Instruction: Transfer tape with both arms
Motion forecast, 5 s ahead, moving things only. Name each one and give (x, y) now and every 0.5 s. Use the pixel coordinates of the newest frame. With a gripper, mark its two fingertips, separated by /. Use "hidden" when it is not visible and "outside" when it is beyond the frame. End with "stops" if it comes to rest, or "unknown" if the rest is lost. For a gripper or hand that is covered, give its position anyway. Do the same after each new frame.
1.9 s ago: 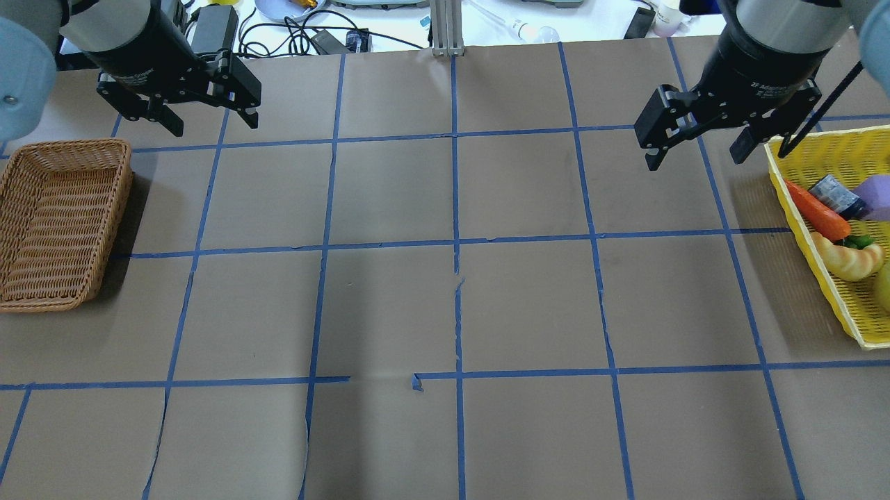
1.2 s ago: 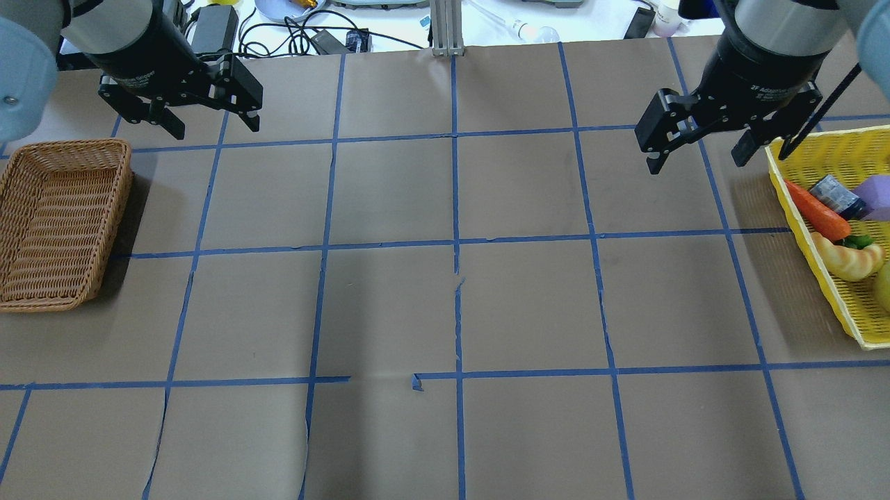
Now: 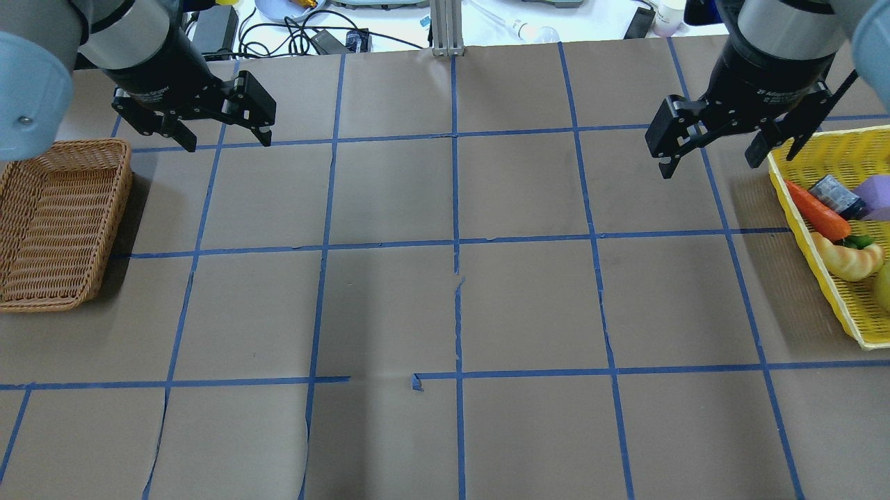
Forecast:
robot's right gripper: (667, 172)/(748, 162) (666, 176)/(747, 166) (666, 177)/(746, 168) (665, 178)/(745, 170) (662, 183)/(741, 174) (734, 170)/(806, 153) outside outside outside outside outside

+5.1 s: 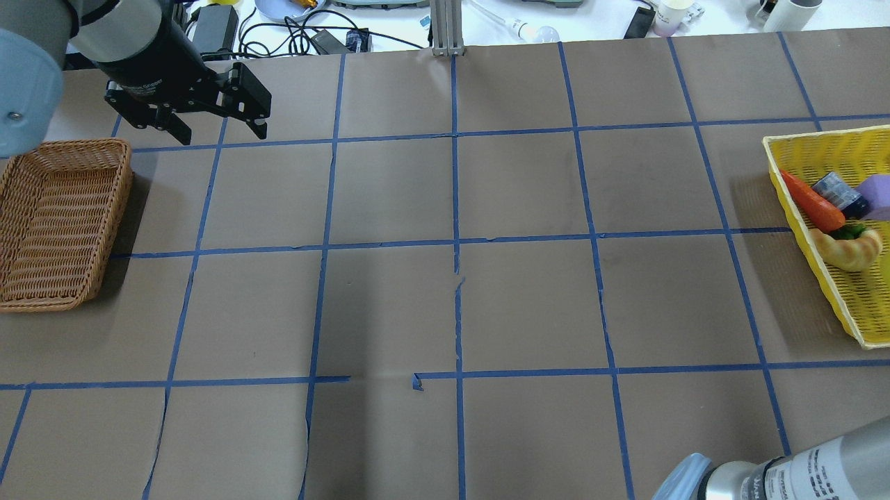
yellow tape roll: hidden (856, 219) (663, 167) (509, 191) (476, 208) (448, 224) (448, 224) (448, 224) (448, 224) (442, 220) (406, 198)
robot's left gripper: (193, 140)/(262, 133) (193, 141)/(262, 134) (195, 144)/(264, 137) (195, 145)/(264, 139) (196, 149)/(264, 143) (197, 154)/(265, 147) (218, 157)/(282, 151) (329, 163)/(384, 160) (386, 195)/(433, 190) (404, 226)/(445, 222) (419, 222)/(430, 221)
robot's right gripper: outside outside (689, 162)/(703, 161) (534, 189)/(546, 190) (476, 215)/(487, 218) (464, 211)/(498, 218) (579, 145)/(637, 153) (672, 148)/(747, 151) (656, 156)/(733, 157) (638, 164)/(715, 162) (641, 168)/(718, 164)

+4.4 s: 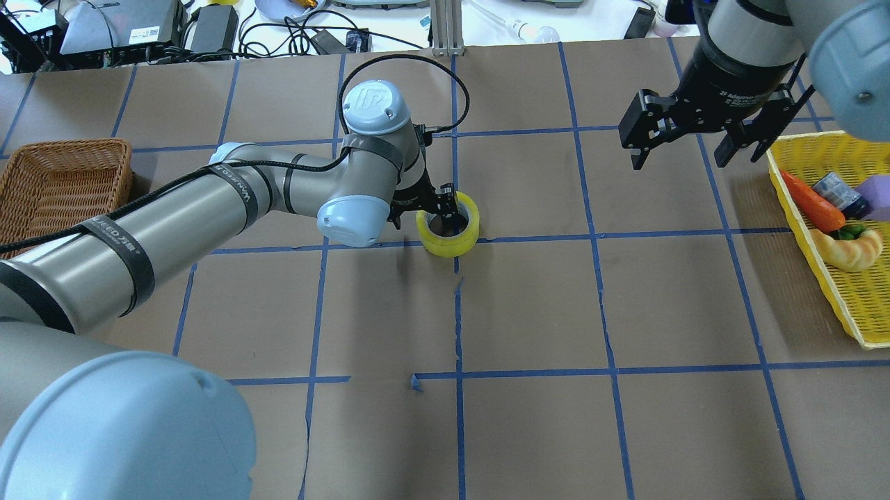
yellow tape roll: (448, 224) (412, 202) (376, 180) (254, 143) (119, 155) (52, 182) (54, 212) (61, 222) stops
robot's left gripper: (401, 223)/(444, 219) (421, 225)/(432, 224) (364, 192)/(376, 190) (226, 147)/(237, 146) (92, 156)/(103, 157) (14, 178)/(24, 180) (28, 214)/(38, 215) (26, 206)/(52, 207) (64, 130)/(114, 127) (184, 101)/(250, 93) (186, 130)/(257, 125)

